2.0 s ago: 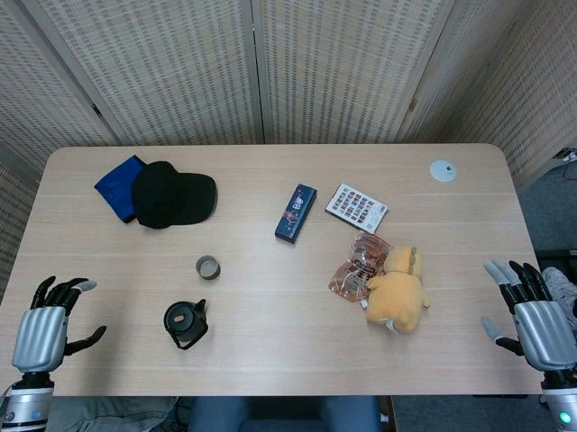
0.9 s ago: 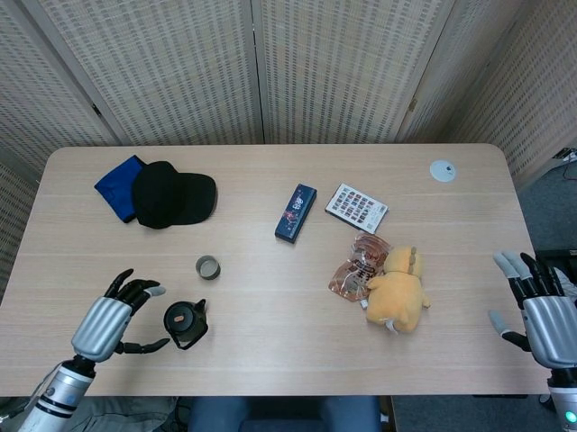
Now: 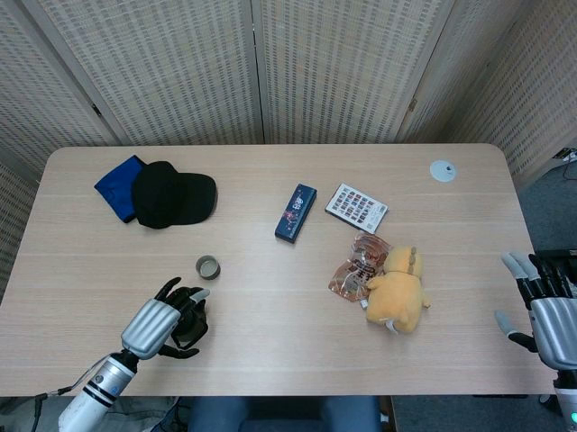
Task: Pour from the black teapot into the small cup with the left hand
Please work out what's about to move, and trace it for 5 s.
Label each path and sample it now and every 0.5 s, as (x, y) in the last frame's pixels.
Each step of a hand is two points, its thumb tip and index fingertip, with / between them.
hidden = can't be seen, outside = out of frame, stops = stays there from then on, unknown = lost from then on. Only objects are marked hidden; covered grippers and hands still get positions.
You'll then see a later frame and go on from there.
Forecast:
black teapot: (186, 323) (186, 323) (181, 315) (175, 295) (172, 277) stops
left robot hand: (198, 350)/(209, 292) (205, 349)/(219, 293) (188, 338)/(206, 284) (171, 319)/(186, 265) (164, 301)/(176, 248) (154, 301)/(162, 248) (160, 313)/(165, 277) (166, 317)/(168, 286) (167, 317)/(170, 288) stops
right robot hand: (497, 312)/(502, 255) (504, 313)/(511, 257) (504, 313)/(510, 257) (501, 312)/(508, 256) (503, 313)/(509, 256) (502, 312)/(508, 256) (501, 312)/(506, 257) (503, 310)/(510, 254) (507, 306)/(514, 250) stops

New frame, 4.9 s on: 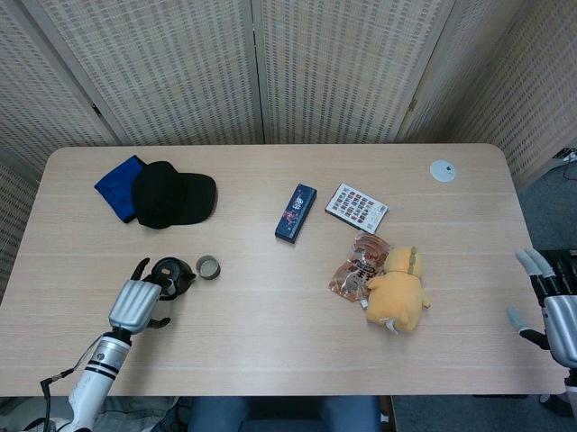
black teapot: (171, 278) (172, 280) (173, 281) (173, 281) (172, 282) (170, 287) (168, 291) (165, 299) (154, 299) (145, 292) (144, 283)
left robot hand: (170, 320)/(173, 290) (173, 320)/(176, 292) (172, 323)/(174, 293) (170, 324)/(170, 295) (170, 327)/(168, 299) (170, 331)/(165, 304) (178, 330)/(160, 311) (168, 318)/(156, 307) (155, 307)/(146, 297) (148, 297)/(138, 287) (148, 286)/(137, 277)

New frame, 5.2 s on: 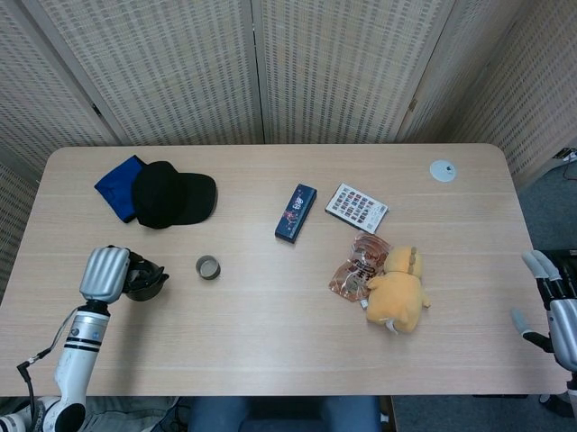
black teapot: (144, 279) (149, 276) (155, 274) (165, 271) (168, 264) (164, 255) (172, 255) (176, 254) (174, 252) stops
left robot hand: (150, 282)/(138, 273) (155, 278)/(144, 269) (162, 276)/(151, 267) (172, 273)/(161, 264) (180, 266)/(169, 259) (182, 258)/(171, 253) (191, 257)/(180, 255) (196, 260)/(184, 257) stops
right robot hand: (513, 310)/(523, 254) (514, 308)/(524, 252) (515, 307)/(526, 250) (515, 307)/(527, 251) (514, 310)/(525, 254) (506, 314)/(512, 257) (498, 317)/(502, 261) (500, 318)/(504, 262) (499, 318)/(502, 262) (499, 318)/(502, 263) (491, 320)/(491, 266)

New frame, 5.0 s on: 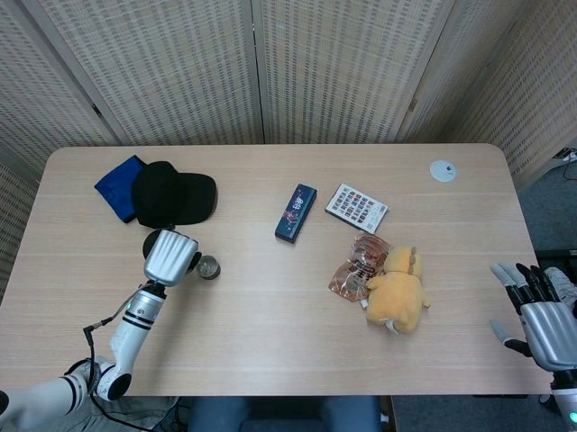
black teapot: (170, 251) (167, 250) (166, 250) (168, 252) (171, 255) (172, 258) (162, 261) (144, 269) (139, 278) (141, 285) (139, 287)
left robot hand: (196, 260)/(180, 256) (194, 259)/(179, 255) (193, 259)/(178, 255) (195, 261)/(180, 256) (195, 262)/(181, 258) (189, 262)/(177, 257) (170, 262)/(157, 256) (142, 267)/(130, 261) (136, 276)/(125, 270) (138, 284)/(127, 277) (139, 289)/(130, 277)

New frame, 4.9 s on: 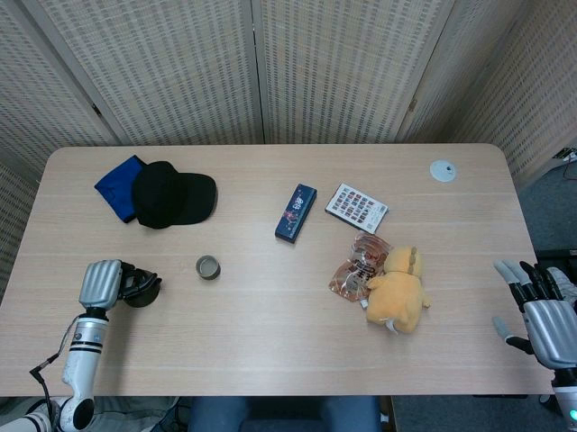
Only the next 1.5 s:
left robot hand: (140, 288)/(130, 281) (137, 292)/(132, 264) (133, 291)/(133, 258) (129, 299)/(119, 268)
right robot hand: (494, 318)/(495, 262) (492, 318)/(493, 263) (479, 321)/(476, 267) (473, 321)/(467, 267)

